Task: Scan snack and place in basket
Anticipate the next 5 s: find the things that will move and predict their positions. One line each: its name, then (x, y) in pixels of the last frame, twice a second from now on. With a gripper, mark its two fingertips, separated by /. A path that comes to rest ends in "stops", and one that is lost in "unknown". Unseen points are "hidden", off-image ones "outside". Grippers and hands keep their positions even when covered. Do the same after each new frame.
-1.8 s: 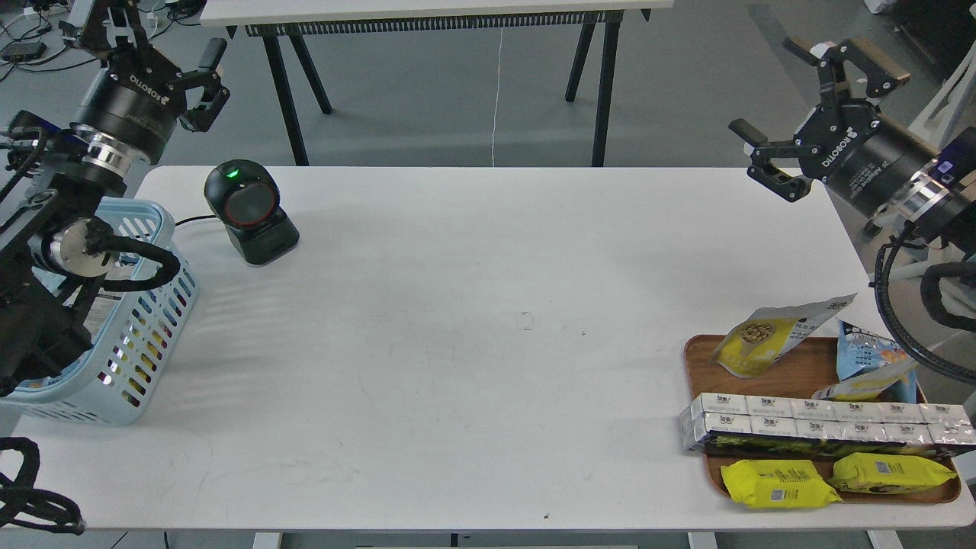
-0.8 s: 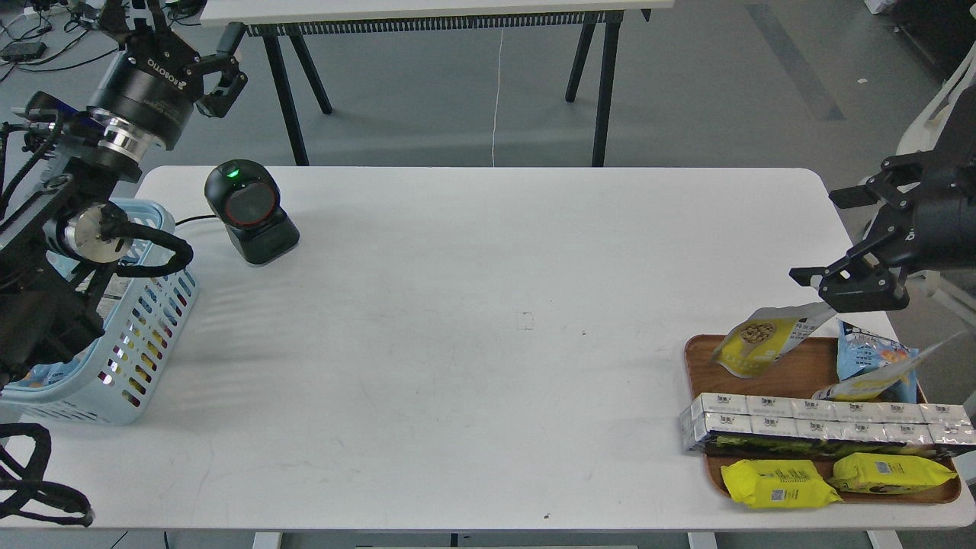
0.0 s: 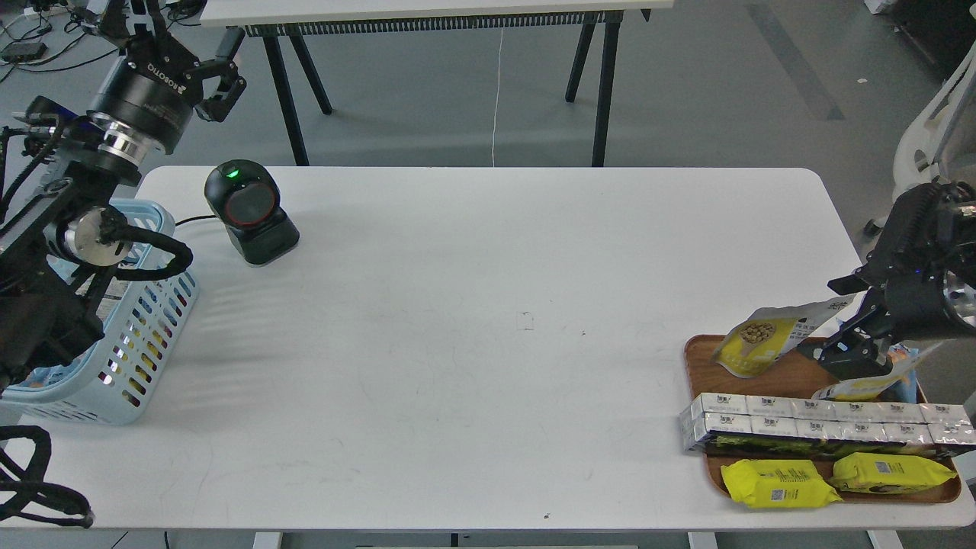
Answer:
yellow and white snack pouch: (773, 335) (758, 315) (738, 288) (672, 255) (579, 288) (498, 328) (434, 360) stops
robot's left gripper: outside/(247, 42) outside/(242, 53) outside/(243, 55) outside/(240, 55) outside/(229, 56) outside/(229, 58) (166, 4)/(225, 66) outside outside (550, 200)/(506, 155) (494, 322)/(466, 266)
robot's right gripper: (807, 350)/(835, 294) (789, 328)/(789, 326) (791, 309)/(791, 309) (718, 251)/(718, 251) (519, 264)/(519, 264) (457, 321)/(457, 321) (436, 364)/(438, 291) (443, 135)/(495, 108) (658, 22)/(672, 80) (796, 29)/(755, 103) (826, 37)/(783, 110)

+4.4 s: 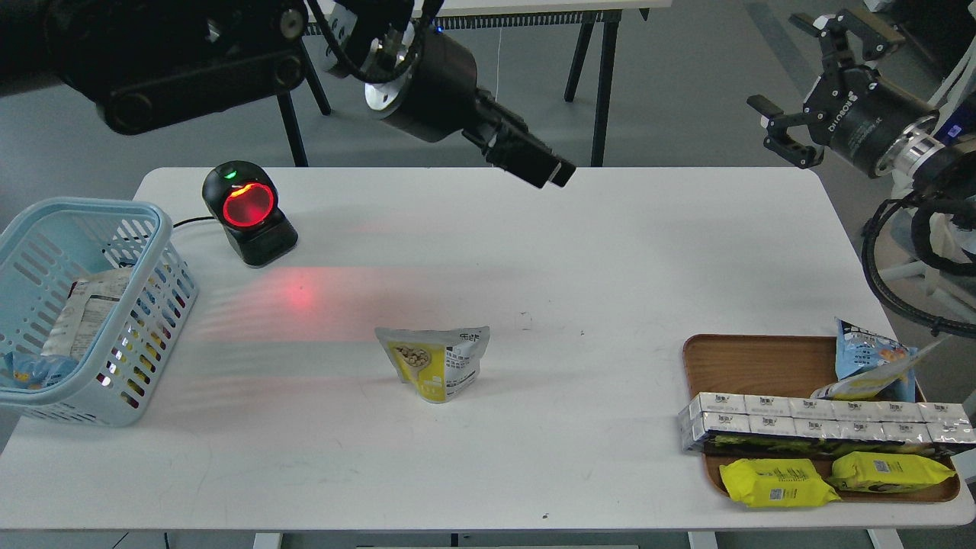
yellow and white snack pouch: (436, 360) (436, 360) (436, 360) (436, 360) (411, 295) (346, 228) (206, 135) (93, 120) (77, 221) (89, 252) (92, 254)
robot's left gripper: (564, 167)/(515, 127) (502, 316)/(473, 259) (444, 354)/(420, 305) (411, 359)/(411, 358) (404, 346)/(404, 346) (326, 223)/(326, 223) (230, 161)/(230, 161) (21, 119)/(21, 119) (46, 243)/(46, 243) (85, 287)/(53, 259) (203, 126)/(146, 105)
robot's right gripper: (792, 22)/(751, 96) (823, 38)/(780, 111) (841, 34)/(797, 107) (855, 45)/(811, 118) (855, 46)/(811, 119) (857, 42)/(812, 115) (859, 37)/(813, 111) (856, 40)/(811, 113) (854, 42)/(809, 114) (856, 41)/(810, 113) (852, 22)/(802, 96)

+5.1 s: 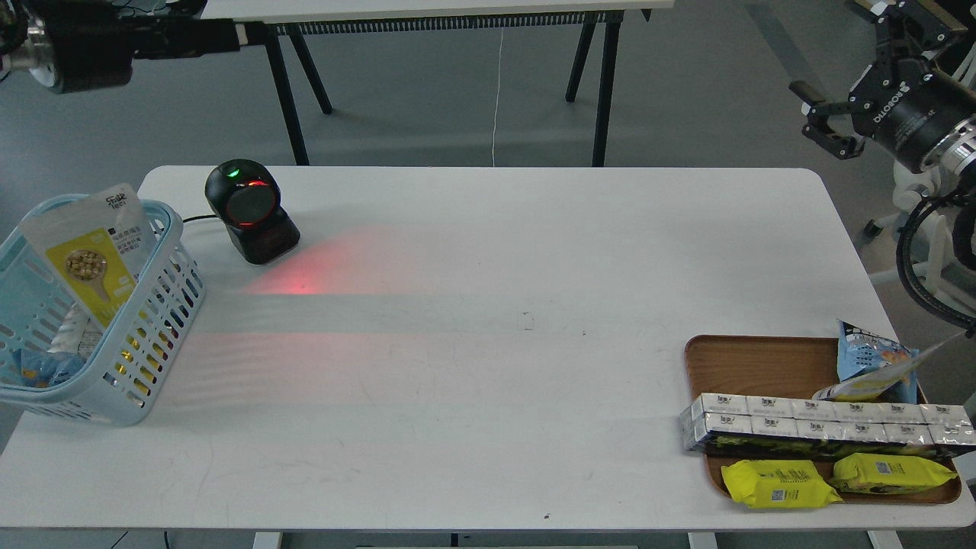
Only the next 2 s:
robot's left gripper: (257, 54)/(206, 52) outside outside/(335, 47) (306, 22)/(337, 88) (304, 22)/(335, 88)
robot's right gripper: (850, 9)/(797, 85) outside/(817, 28) outside/(828, 65) (830, 57)/(771, 126) (805, 114)/(755, 178)

